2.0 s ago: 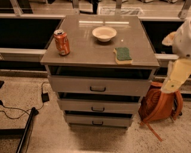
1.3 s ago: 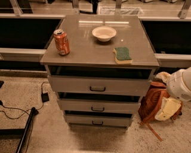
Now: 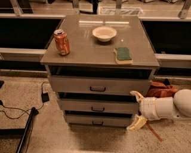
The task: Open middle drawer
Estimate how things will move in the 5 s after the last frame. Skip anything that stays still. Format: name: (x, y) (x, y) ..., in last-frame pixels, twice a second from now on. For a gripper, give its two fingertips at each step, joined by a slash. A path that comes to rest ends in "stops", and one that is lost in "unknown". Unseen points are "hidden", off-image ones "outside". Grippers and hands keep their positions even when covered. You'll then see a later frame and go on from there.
white gripper with yellow fingers: (131, 92)/(127, 129) (128, 94)/(125, 129) (126, 97)/(124, 131) (126, 99)/(123, 133) (127, 100)/(124, 133) (126, 101)/(124, 132) (125, 100)/(125, 130) (125, 98)/(126, 128) (126, 97)/(125, 126) (125, 99)/(124, 123) (125, 100)/(123, 122)

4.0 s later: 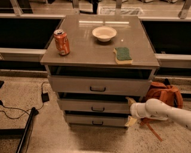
gray drawer with black handle: (98, 104) (98, 104) (98, 104) (98, 104) (98, 105) (98, 108) (98, 110) stops
white gripper with yellow fingers: (126, 97)/(125, 126) (125, 99)/(124, 123) (125, 100)/(123, 122) (124, 101)/(123, 120) (124, 104)/(123, 122) (124, 108)/(125, 127) (125, 114)/(128, 132) (128, 119)/(132, 137) (125, 117)/(128, 135) (120, 112)/(121, 128) (118, 110)/(119, 122)

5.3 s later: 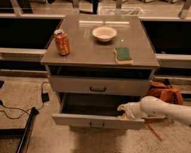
white gripper with yellow fingers: (118, 109)/(118, 117) (119, 109)/(120, 113) (121, 110)/(121, 112) (121, 111)/(121, 113) (121, 112)/(121, 114) (122, 113)/(122, 116) (122, 114)/(122, 117) (122, 115)/(122, 118) (122, 117)/(122, 120) (120, 117)/(120, 119) (118, 116)/(119, 118)

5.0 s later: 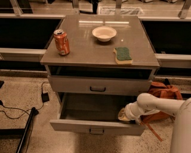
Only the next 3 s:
gray drawer with black handle: (98, 114) (98, 115) (97, 118) (97, 120) (97, 121) stops
white gripper with yellow fingers: (118, 116)/(119, 118) (117, 120)/(118, 122) (117, 124)/(118, 127) (118, 129)/(119, 132) (118, 131)/(119, 134) (119, 128)/(120, 132) (120, 126)/(121, 129)

